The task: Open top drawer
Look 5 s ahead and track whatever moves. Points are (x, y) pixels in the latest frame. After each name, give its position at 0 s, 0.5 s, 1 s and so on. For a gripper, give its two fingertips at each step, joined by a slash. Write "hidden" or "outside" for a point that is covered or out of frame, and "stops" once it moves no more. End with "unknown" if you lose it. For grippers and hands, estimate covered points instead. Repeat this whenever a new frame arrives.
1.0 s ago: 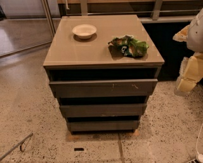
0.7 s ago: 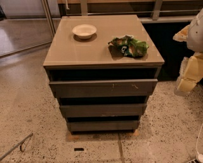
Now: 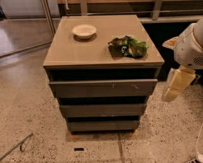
robot gripper with yellow fingers: (163, 45)/(166, 100) (148, 54)/(149, 107) (135, 67)/(139, 114) (133, 72)/(137, 115) (133, 75)/(136, 117) (131, 77)/(132, 116) (128, 77)/(130, 114) (126, 77)/(128, 112) (124, 75)/(126, 110) (122, 75)/(123, 108) (119, 76)/(121, 107)

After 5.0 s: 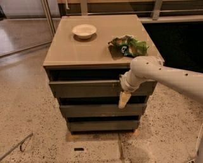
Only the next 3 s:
dark gray top drawer: (103, 86) (103, 86) (103, 88) (103, 89) (103, 91) (103, 95) (103, 97)
robot gripper with yellow fingers: (119, 76)/(121, 107) (119, 77)/(122, 109) (119, 80)/(123, 110) (119, 81)/(125, 112) (121, 84)/(128, 115) (123, 89)/(132, 120) (126, 92)/(137, 124)

